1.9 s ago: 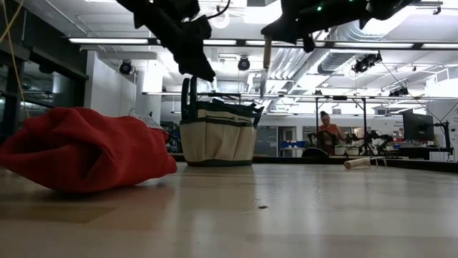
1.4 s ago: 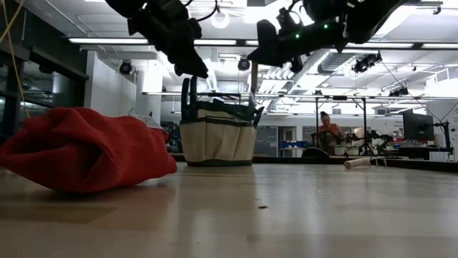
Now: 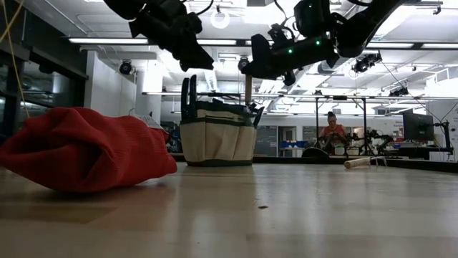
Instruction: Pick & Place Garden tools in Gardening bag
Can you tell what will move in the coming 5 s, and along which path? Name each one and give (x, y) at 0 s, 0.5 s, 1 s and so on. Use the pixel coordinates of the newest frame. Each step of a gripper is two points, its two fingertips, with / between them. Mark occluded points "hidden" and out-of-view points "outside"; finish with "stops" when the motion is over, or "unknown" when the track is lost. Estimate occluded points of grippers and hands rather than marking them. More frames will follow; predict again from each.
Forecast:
narrow wooden-handled trowel: (248, 102) (248, 105) (248, 105) (247, 110) (246, 115) (245, 119) stops
robot's left gripper: (215, 59)/(215, 53) (216, 58)/(215, 52) (216, 58)/(215, 52) (216, 58)/(215, 52) (214, 53)/(214, 47) (214, 53)/(213, 47) (214, 53)/(213, 47) (209, 50)/(208, 44) (185, 55)/(186, 47) (153, 56)/(148, 44) (123, 60)/(106, 51)
robot's right gripper: (244, 71)/(246, 72) (244, 74)/(246, 76) (243, 74)/(246, 76) (242, 70)/(247, 74) (247, 65)/(250, 68) (250, 81)/(250, 82) (248, 87)/(248, 87) (251, 80)/(251, 80) (266, 58)/(266, 59) (276, 48)/(276, 50) (279, 44)/(278, 51)

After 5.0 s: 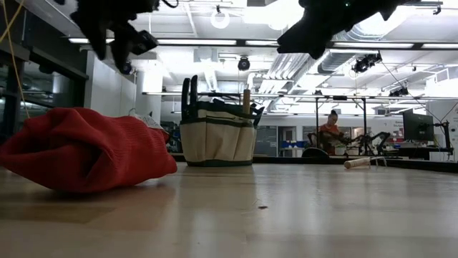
wide wooden-handled shovel: hidden hidden hidden hidden hidden hidden (117, 129) (165, 83) (220, 28) (241, 4) (249, 2)
robot's left gripper: (123, 60)/(106, 51) (66, 111)/(41, 103) (72, 146)/(47, 142) (102, 146)/(79, 146) (110, 148)/(87, 149) (101, 159)/(82, 160) (100, 154)/(91, 154) (174, 73)/(167, 71) outside outside outside
robot's right gripper: (279, 44)/(278, 51) (287, 40)/(284, 50) (286, 40)/(285, 49) (288, 43)/(286, 52) (289, 46)/(289, 55) (289, 46)/(289, 55) (289, 45)/(289, 55) (285, 35)/(284, 47) outside/(269, 1) outside outside

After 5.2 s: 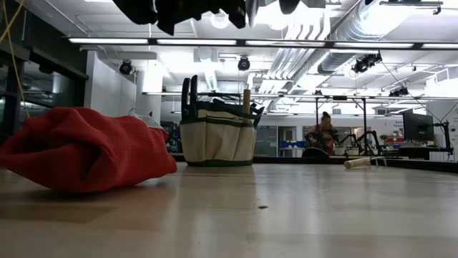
wide wooden-handled shovel: (252, 1) (249, 1) (251, 1) (252, 1) (256, 2) (273, 3) (294, 21) (290, 30) (276, 35) (263, 38) (260, 39)
robot's left gripper: outside outside outside outside outside outside outside (251, 11)/outside (251, 9)/outside stops
robot's right gripper: outside outside outside outside outside outside (283, 3)/(283, 8) (276, 23)/(277, 27) (268, 25)/(269, 28) (255, 27)/(257, 30) (252, 28)/(254, 31)

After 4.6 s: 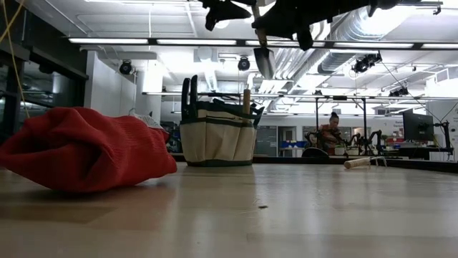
wide wooden-handled shovel: (261, 39) (260, 39) (260, 40) (260, 41) (260, 42) (259, 43) (257, 46) (252, 53) (241, 69) (238, 85) (233, 97)
robot's left gripper: (252, 5)/outside (255, 10)/outside (258, 11)/outside (259, 9)/(262, 2) (259, 8)/(261, 4) (259, 9)/(260, 5) (258, 12)/(259, 7) (255, 17)/(257, 13) (245, 32)/(247, 29) (246, 45)/(248, 44) (245, 62)/(247, 61)
robot's right gripper: (254, 27)/(256, 31) (252, 27)/(254, 30) (253, 29)/(254, 32) (253, 29)/(254, 32) (253, 30)/(254, 34) (251, 30)/(253, 35) (250, 27)/(254, 37) (255, 36)/(260, 50) (281, 29)/(284, 43) (285, 32)/(288, 46) (285, 32)/(289, 46)

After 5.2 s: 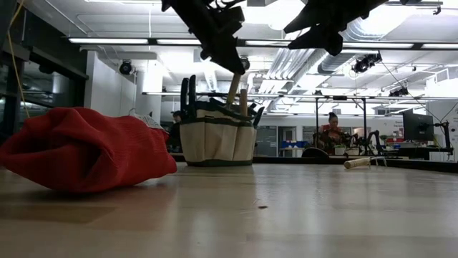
wide wooden-handled shovel: (230, 101) (230, 112) (221, 118) (217, 122) stops
robot's left gripper: (242, 65)/(244, 64) (243, 76)/(245, 76) (235, 84)/(237, 84) (231, 88)/(233, 87) (227, 89)/(231, 89) (226, 88)/(230, 88) (239, 69)/(239, 69) (241, 75)/(241, 75) (228, 84)/(228, 84) (223, 73)/(223, 73) (205, 67)/(205, 67)
robot's right gripper: (285, 32)/(289, 46) (285, 33)/(289, 47) (285, 33)/(289, 48) (285, 33)/(289, 48) (285, 33)/(289, 48) (285, 33)/(289, 48) (285, 34)/(290, 48) (286, 38)/(291, 51) (287, 38)/(292, 52) stops

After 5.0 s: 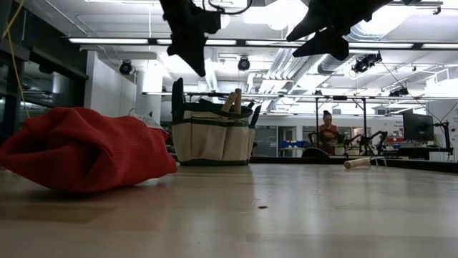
red rolled gardening gloves: (87, 150) (87, 150) (87, 150) (87, 150) (87, 150) (87, 150) (86, 151) (91, 150) (120, 121) (195, 48) (209, 49)
robot's left gripper: (205, 67)/(205, 67) (177, 59)/(177, 59) (160, 58)/(160, 58) (132, 63)/(134, 60) (119, 66)/(145, 45) (114, 95)/(148, 73) (110, 137)/(144, 122) (119, 142)/(128, 138) (148, 110)/(152, 108) (215, 25)/(218, 23) (220, 31)/(221, 30)
robot's right gripper: (288, 41)/(293, 54) (288, 41)/(293, 54) (288, 41)/(294, 55) (299, 53)/(306, 68) (304, 49)/(309, 66) (309, 44)/(311, 62) (314, 47)/(315, 65) (315, 47)/(317, 65) (314, 44)/(316, 63) stops

